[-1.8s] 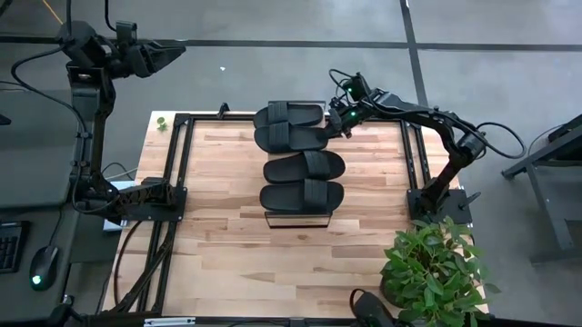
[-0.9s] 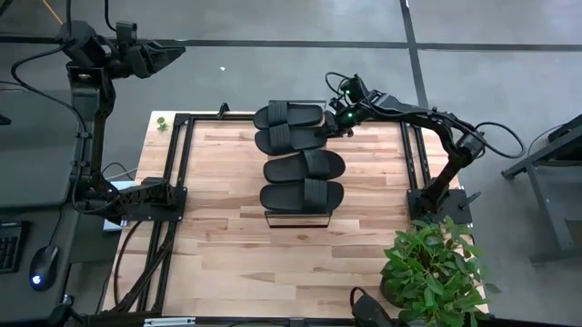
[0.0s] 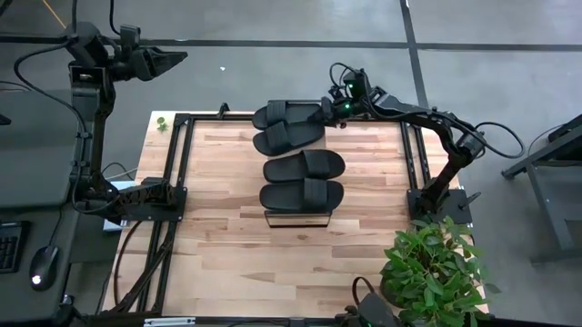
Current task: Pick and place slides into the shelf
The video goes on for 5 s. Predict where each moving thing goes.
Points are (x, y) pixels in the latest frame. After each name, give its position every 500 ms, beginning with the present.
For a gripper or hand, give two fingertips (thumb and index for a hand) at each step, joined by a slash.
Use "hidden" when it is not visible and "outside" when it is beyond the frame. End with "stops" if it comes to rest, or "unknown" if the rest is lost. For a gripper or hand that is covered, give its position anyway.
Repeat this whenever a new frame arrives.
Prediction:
robot's left gripper: (187, 55)/(185, 56) (187, 55)/(185, 56) (186, 55)/(184, 57) (186, 58)/(184, 60) (197, 66)/(194, 70) (223, 84)/(218, 92) (237, 114)/(236, 129) (228, 123)/(228, 143) (229, 132)/(229, 152) (225, 125)/(226, 144) (227, 127)/(230, 145)
robot's right gripper: (307, 120)/(312, 124) (302, 105)/(305, 109) (300, 84)/(299, 88) (296, 87)/(296, 91) (301, 82)/(300, 85) (320, 88)/(317, 87) (323, 114)/(321, 107) (319, 133)/(321, 120) (322, 134)/(325, 121) (323, 131)/(328, 119) (320, 149)/(323, 135)

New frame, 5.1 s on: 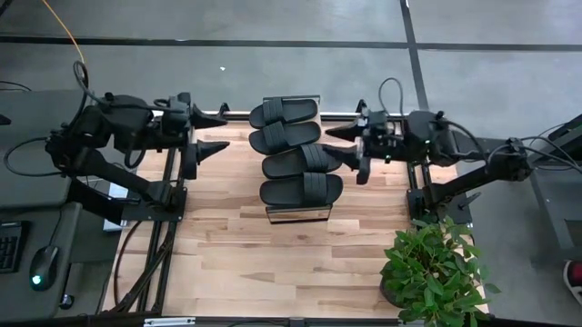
robot's left gripper: (228, 123)/(231, 143) (226, 127)/(225, 148) (223, 159)/(218, 177) (218, 168)/(213, 183) (222, 171)/(218, 186) (226, 177)/(221, 191) (228, 180)/(225, 194) (232, 191)/(228, 206) stops
robot's right gripper: (322, 148)/(324, 133) (367, 140)/(365, 126) (384, 162)/(379, 149) (388, 169)/(383, 158) (386, 168)/(381, 157) (383, 170)/(378, 160) (360, 186)/(360, 174) (353, 200)/(354, 188) (354, 205)/(354, 192) (357, 208)/(358, 196) (357, 208)/(358, 196)

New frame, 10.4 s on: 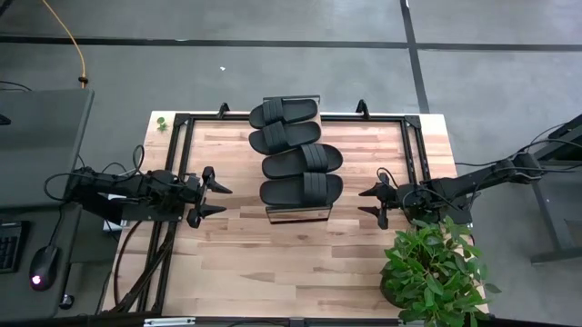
human hand: outside outside outside outside outside outside outside outside (2, 286)/(19, 271) (16, 280)/(32, 256) (20, 279)/(37, 253)

